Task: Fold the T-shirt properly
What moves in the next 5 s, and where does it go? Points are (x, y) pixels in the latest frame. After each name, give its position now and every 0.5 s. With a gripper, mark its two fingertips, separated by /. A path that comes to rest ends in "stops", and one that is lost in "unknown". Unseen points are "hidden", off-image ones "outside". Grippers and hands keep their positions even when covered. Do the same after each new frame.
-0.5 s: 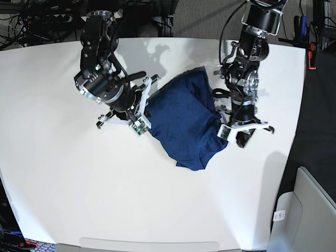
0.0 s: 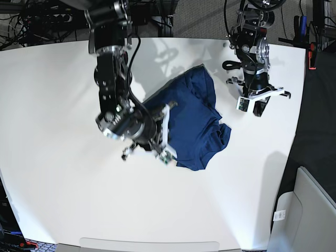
dark blue T-shirt: (187, 119) (179, 124) (170, 129) (161, 134) (156, 137) (151, 140) (134, 147) (112, 151) (105, 151) stops
robot's left gripper: (262, 114)/(262, 114) (255, 108)/(254, 108) (254, 108)/(254, 108) (254, 108)/(254, 108) (253, 107)/(253, 107) (257, 108)/(256, 108) (259, 107)/(258, 107) (263, 109)/(263, 109) (264, 106)/(264, 106) (266, 91)/(266, 91) (259, 63)/(259, 63)
robot's right gripper: (166, 137)/(165, 138) (195, 137)/(195, 138) (200, 128)/(199, 128) (157, 145)/(156, 145) (160, 150)/(159, 150) (163, 115)/(163, 116) (144, 123)/(144, 124) (113, 127)/(112, 128) (112, 130)/(111, 131) (93, 100)/(92, 100) (37, 68)/(36, 68)

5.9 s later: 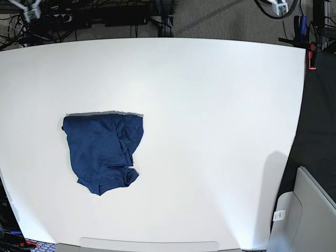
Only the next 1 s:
robot's right gripper: outside outside (118, 10)/(117, 10)

